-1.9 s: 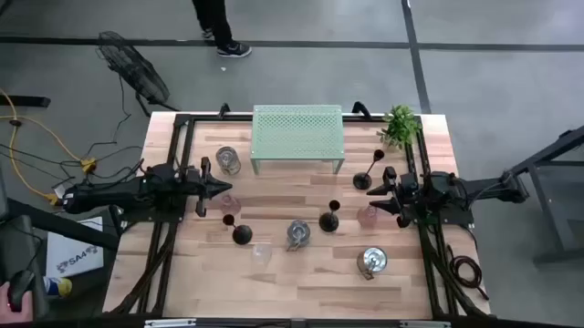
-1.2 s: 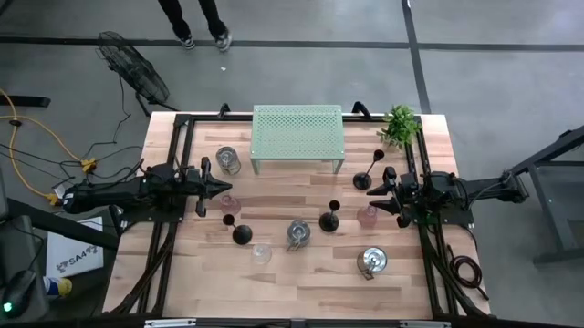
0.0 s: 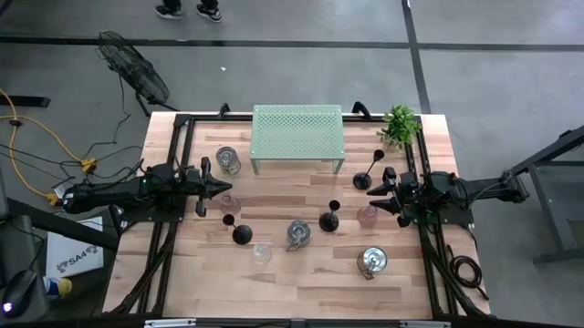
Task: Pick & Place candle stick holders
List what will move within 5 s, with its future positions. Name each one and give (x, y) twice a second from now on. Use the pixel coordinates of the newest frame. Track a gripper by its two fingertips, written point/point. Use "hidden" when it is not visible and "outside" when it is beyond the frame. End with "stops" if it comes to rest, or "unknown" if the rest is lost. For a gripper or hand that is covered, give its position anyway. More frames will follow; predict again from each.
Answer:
black candlestick holder: (368, 170) (368, 170) (368, 170) (368, 170) (368, 170) (368, 170) (368, 170) (368, 170) (368, 170) (368, 170) (370, 155)
robot's right gripper: (369, 202)/(366, 194) (366, 195)/(365, 187) (362, 186)/(363, 179) (360, 188)/(363, 183) (369, 186)/(371, 183) (370, 182)/(373, 179) (371, 174)/(375, 171) (365, 169)/(375, 160) (368, 163)/(376, 157) (371, 161)/(372, 160) (369, 150)/(369, 149)

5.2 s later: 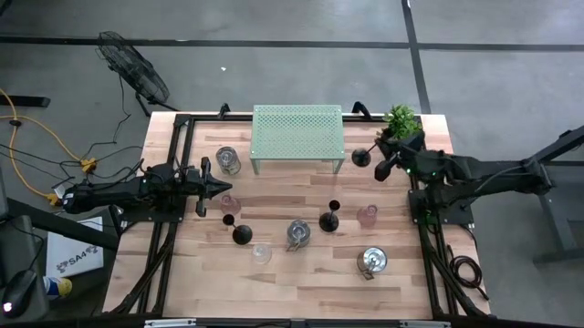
black candlestick holder: (370, 148) (382, 108) (347, 94) (338, 91) (336, 92) stops
robot's right gripper: (376, 138)/(376, 138) (384, 98)/(384, 98) (347, 81)/(347, 80) (332, 80)/(332, 80) (332, 80)/(332, 80) (333, 81)/(333, 81) (332, 84)/(333, 83) (328, 86)/(332, 83) (336, 89)/(346, 84) (348, 134)/(357, 126) (350, 188)/(356, 177)

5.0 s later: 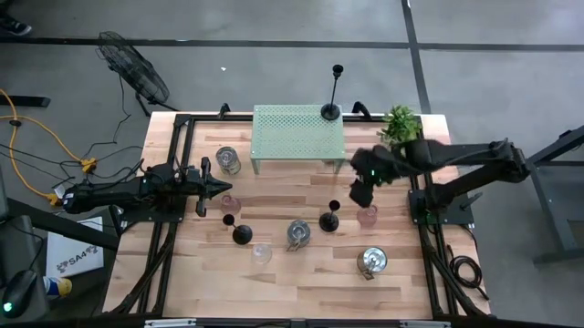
robot's right gripper: (350, 188)/(356, 177) (344, 214)/(347, 202) (334, 218)/(338, 206) (329, 215)/(333, 203) (330, 212)/(332, 207) (330, 210)/(330, 209) (328, 210)/(328, 210) (333, 210)/(334, 209) (338, 222)/(341, 213) (337, 211)/(341, 202) (334, 210)/(337, 204)

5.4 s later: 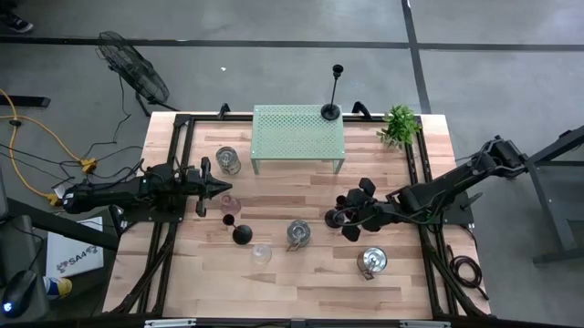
black candlestick holder: (336, 212) (325, 195) (316, 165) (308, 116) (304, 105) (306, 100) (311, 101) stops
robot's right gripper: (335, 207)/(336, 206) (327, 198)/(327, 197) (321, 151)/(321, 150) (312, 108)/(313, 108) (301, 95)/(301, 95) (304, 92)/(304, 92) (312, 93)/(312, 93) stops

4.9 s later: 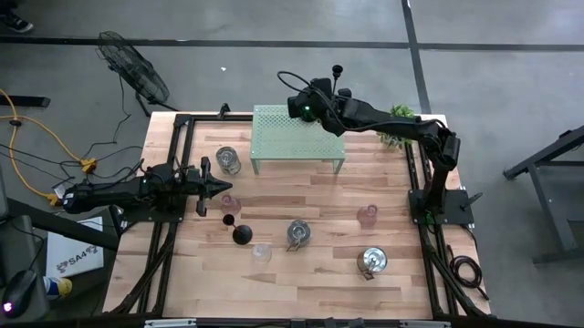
robot's right gripper: (311, 95)/(312, 95) (310, 96)/(312, 96) (307, 96)/(315, 95) (305, 105)/(313, 103) (314, 127)/(321, 123) (328, 158)/(333, 153) (351, 198)/(357, 192) (379, 246)/(384, 238) (383, 256)/(389, 250) stops

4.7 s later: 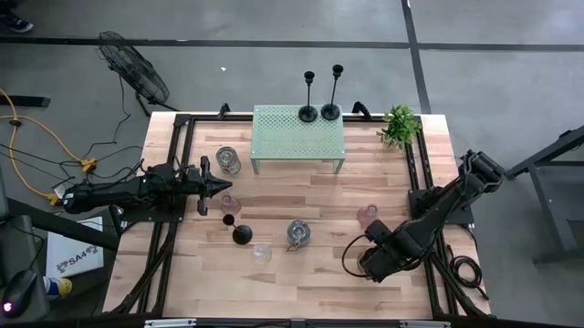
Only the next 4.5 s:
silver candle holder with handle: (372, 261) (372, 261) (372, 261) (370, 259) (368, 257) (364, 253) (357, 244) (346, 223) (342, 208) (343, 204)
robot's right gripper: (381, 252)/(387, 246) (379, 253)/(385, 248) (377, 249)/(383, 245) (379, 246)/(380, 245) (379, 245)/(379, 245) (377, 240)/(377, 240) (364, 237)/(364, 237) (350, 215)/(350, 215) (347, 198)/(347, 198) (349, 193)/(349, 193)

